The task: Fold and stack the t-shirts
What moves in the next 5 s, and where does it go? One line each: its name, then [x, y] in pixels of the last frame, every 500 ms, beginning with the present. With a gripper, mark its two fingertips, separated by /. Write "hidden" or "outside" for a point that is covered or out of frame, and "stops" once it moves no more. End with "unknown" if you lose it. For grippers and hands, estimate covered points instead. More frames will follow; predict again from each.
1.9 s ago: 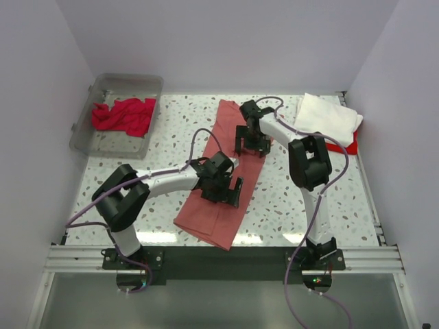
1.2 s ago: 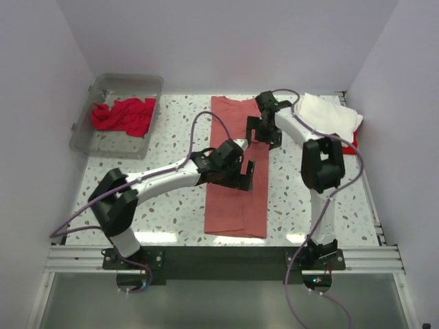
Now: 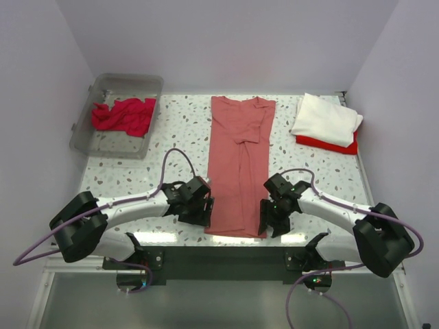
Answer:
salmon pink t-shirt: [239, 167] [239, 167] [239, 167] [239, 162] [240, 149] [240, 143] stops
robot's left gripper: [194, 223]/[210, 226] [201, 227]/[209, 228] [207, 232]/[208, 232] [210, 218]/[210, 218] [213, 181]/[213, 181] [217, 149]/[217, 149] [207, 134]/[224, 131] [188, 168]/[207, 166] [192, 175]/[209, 173] [196, 174]/[213, 172] [202, 177]/[214, 176]
robot's right gripper: [259, 233]/[271, 236] [256, 234]/[264, 236] [260, 234]/[261, 235] [259, 219]/[259, 219] [258, 185]/[258, 185] [257, 159]/[257, 159] [255, 136]/[270, 140] [264, 166]/[279, 171] [262, 178]/[273, 183] [265, 177]/[275, 181] [266, 181]/[276, 184]

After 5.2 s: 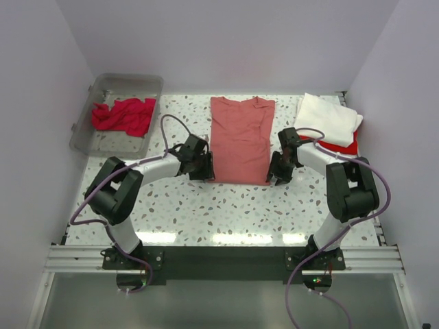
salmon pink t-shirt: [240, 141] [241, 141] [242, 153] [243, 168] [243, 171] [243, 170] [244, 166] [245, 159] [245, 153] stops
robot's left gripper: [205, 178]/[214, 178] [210, 179]/[210, 179] [209, 187]/[209, 187] [206, 195]/[206, 195] [214, 181]/[214, 181] [215, 163]/[215, 163] [215, 155]/[215, 155] [207, 133]/[224, 126] [196, 142]/[215, 136] [202, 151]/[221, 146] [204, 156]/[222, 151]
robot's right gripper: [267, 181]/[275, 184] [265, 184]/[265, 184] [269, 192]/[269, 192] [272, 206]/[272, 206] [273, 197]/[274, 197] [272, 165]/[272, 165] [273, 152]/[273, 152] [266, 126]/[281, 132] [267, 129]/[285, 139] [267, 152]/[283, 162] [270, 149]/[285, 159]

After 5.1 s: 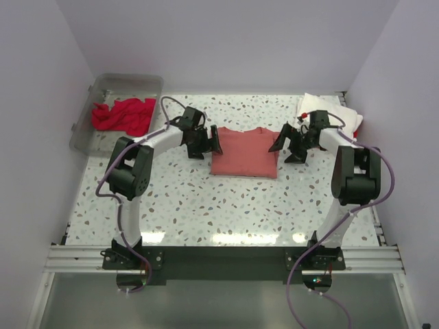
salmon pink t-shirt: [245, 153] [245, 153] [244, 154] [243, 154] [246, 151] [263, 131] [289, 108] [309, 104] [318, 103] [321, 111] [322, 115]
robot's left gripper: [204, 158]/[222, 153] [210, 159]/[221, 156] [220, 161]/[223, 160] [223, 161]/[226, 161] [222, 164]/[225, 163] [205, 173]/[222, 171] [201, 179]/[219, 177] [201, 180]/[218, 177] [200, 181]/[218, 178] [199, 182]/[217, 179] [194, 184]/[213, 181]
robot's right gripper: [269, 151]/[284, 161] [269, 151]/[283, 161] [254, 151]/[268, 159] [247, 157]/[252, 159] [256, 148]/[257, 149] [272, 122]/[273, 122] [295, 98]/[297, 98] [317, 95]/[318, 96] [326, 94]/[327, 95] [329, 91]/[344, 99] [339, 92]/[361, 101]

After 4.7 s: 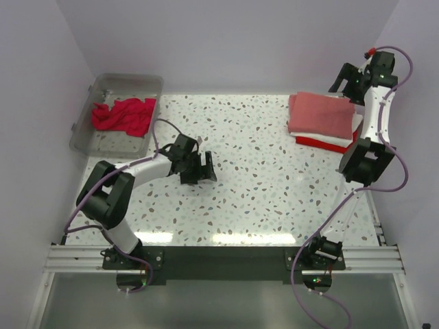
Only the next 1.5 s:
robot's left gripper: [197, 183]/[215, 180] [191, 184]/[211, 181] [183, 174]/[204, 171] [179, 173]/[201, 170]
robot's right gripper: [330, 91]/[350, 100] [341, 92]/[365, 101] [273, 138]/[295, 140] [248, 183]/[269, 183]

